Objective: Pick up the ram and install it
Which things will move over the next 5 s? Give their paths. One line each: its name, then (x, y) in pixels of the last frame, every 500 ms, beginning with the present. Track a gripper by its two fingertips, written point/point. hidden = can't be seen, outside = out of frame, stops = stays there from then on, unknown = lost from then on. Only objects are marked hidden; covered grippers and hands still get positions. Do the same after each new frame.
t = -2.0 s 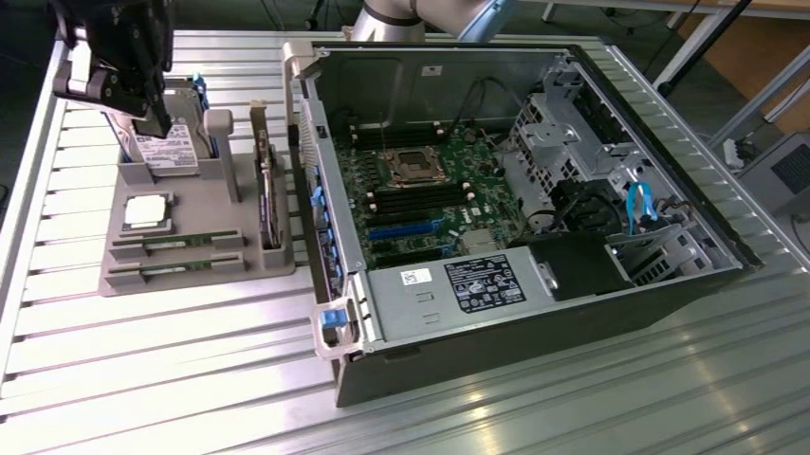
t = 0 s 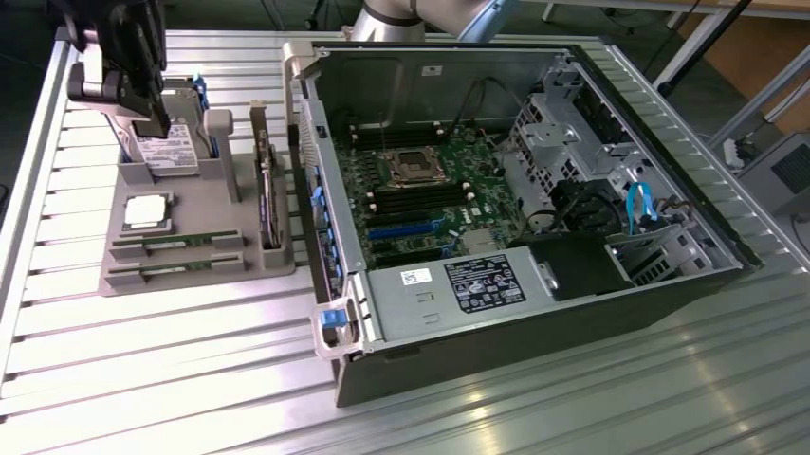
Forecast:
gripper: (155, 129)/(155, 129) (155, 129)/(155, 129) (157, 125)/(153, 136) (158, 122)/(152, 139) (157, 122)/(152, 140) (158, 125)/(153, 143) (160, 131)/(155, 148) (162, 137)/(157, 154) (164, 141)/(159, 158) (165, 145)/(160, 162) (166, 147)/(161, 164)

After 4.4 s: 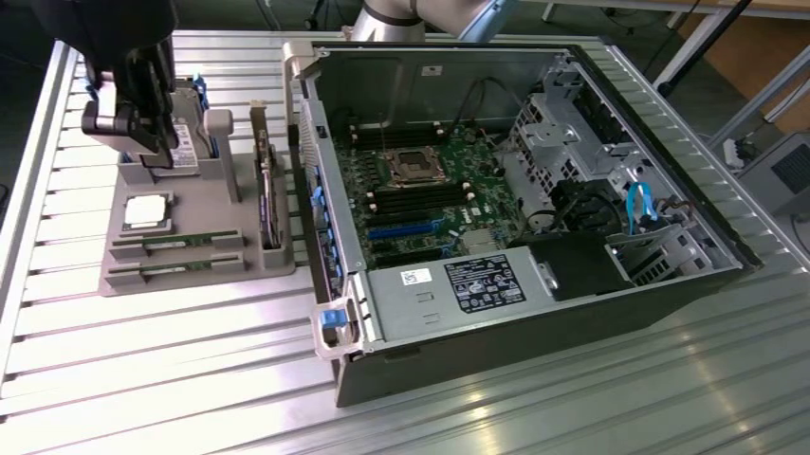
gripper: (165, 144)/(160, 161) (166, 147)/(161, 164) (167, 149)/(162, 166) (167, 152)/(163, 169) (169, 155)/(164, 172) (170, 158)/(166, 175) (171, 161)/(167, 178) (171, 163)/(167, 180) (171, 165)/(168, 182) stops

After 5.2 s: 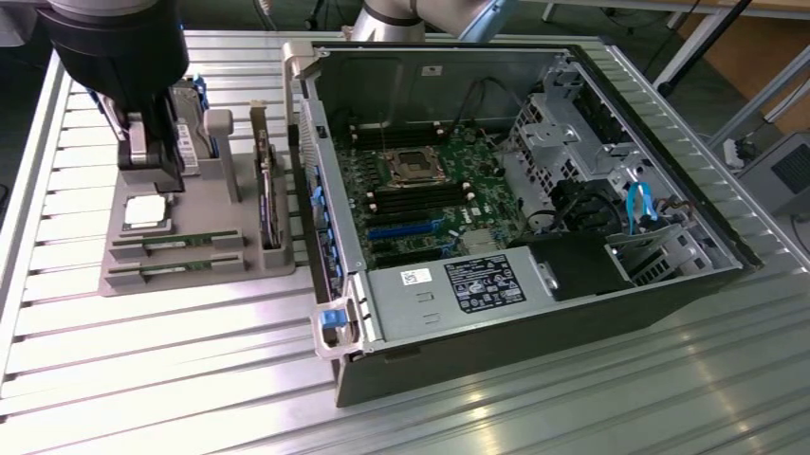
gripper: (171, 170)/(170, 186) (171, 171)/(171, 188) (172, 173)/(172, 190) (173, 175)/(173, 192) (174, 178)/(174, 194) (175, 180)/(175, 197) (176, 182)/(175, 199) stops

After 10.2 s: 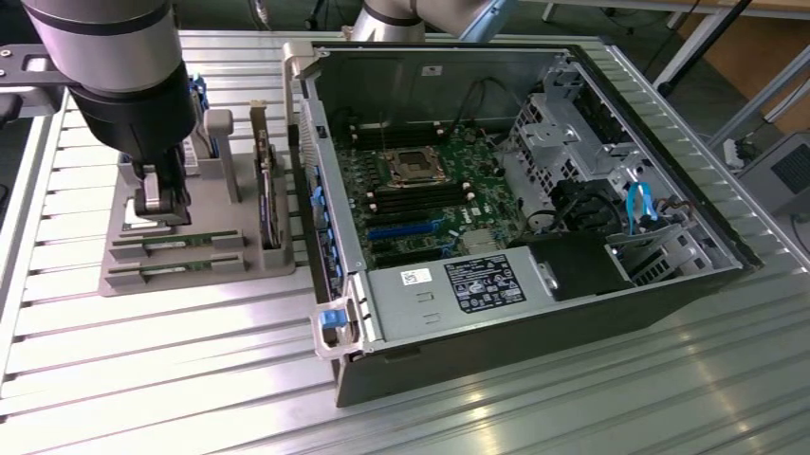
gripper: (178, 204)/(178, 220) (178, 207)/(178, 223) (178, 208)/(178, 224) (178, 210)/(178, 226) (176, 212)/(176, 228) (175, 215)/(174, 231) stops

